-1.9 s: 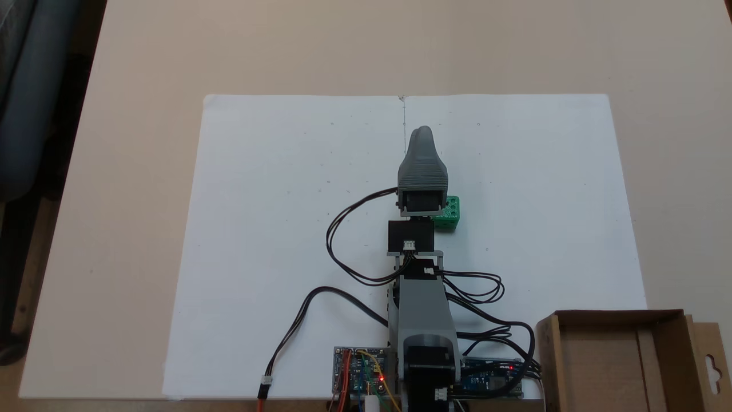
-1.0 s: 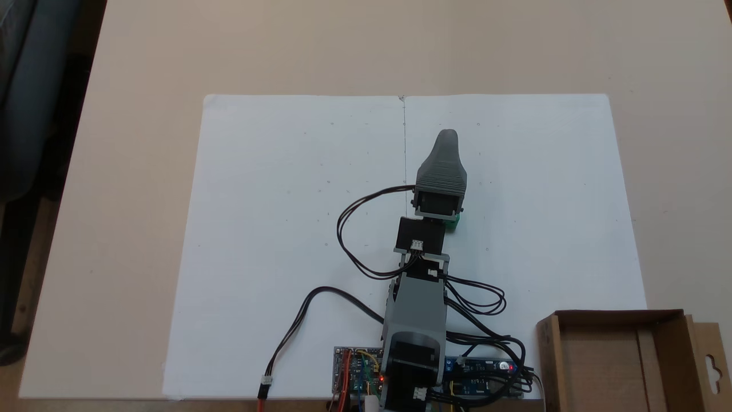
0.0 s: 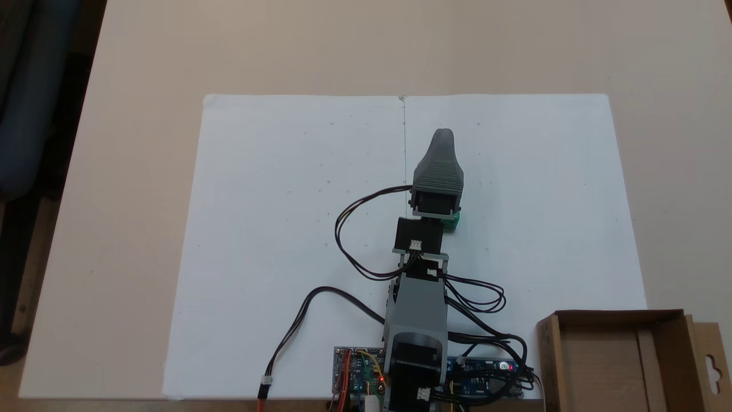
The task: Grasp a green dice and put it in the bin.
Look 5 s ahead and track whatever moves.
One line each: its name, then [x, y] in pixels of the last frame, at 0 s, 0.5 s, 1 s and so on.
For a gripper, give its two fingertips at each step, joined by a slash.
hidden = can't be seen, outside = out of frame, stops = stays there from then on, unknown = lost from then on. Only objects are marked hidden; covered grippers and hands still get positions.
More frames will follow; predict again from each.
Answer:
gripper: [443, 140]/[439, 136] [427, 139]/[422, 135] [425, 97]/[420, 113] [416, 90]/[412, 127] [408, 107]/[407, 152] [412, 128]/[415, 173] [439, 144]/[437, 187] [444, 158]/[441, 198] [442, 160]/[441, 199] [443, 156]/[444, 196] [452, 147]/[451, 187]

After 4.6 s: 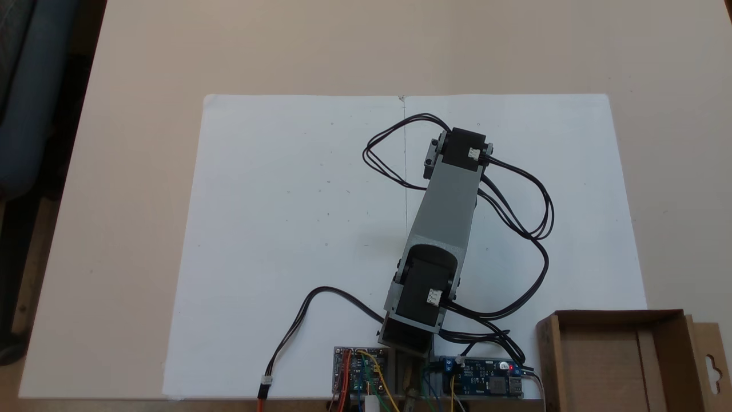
gripper: [444, 153]/[445, 193] [454, 151]/[452, 191] [451, 162]/[449, 200] [450, 164]/[448, 201] [448, 173]/[446, 207] [447, 188]/[446, 206] [447, 184]/[446, 202] [513, 117]/[507, 138] [630, 207]/[608, 222] [681, 355]/[648, 355] [716, 335]/[656, 340]

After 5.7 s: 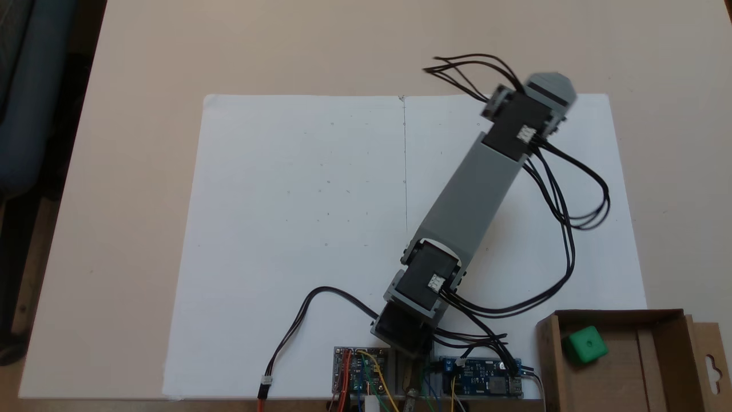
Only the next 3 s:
gripper: [557, 48]/[530, 93] [461, 72]/[450, 114] [425, 98]/[420, 135] [418, 123]/[413, 153] [420, 132]/[414, 153] [426, 132]/[419, 135] [427, 137]/[421, 135]

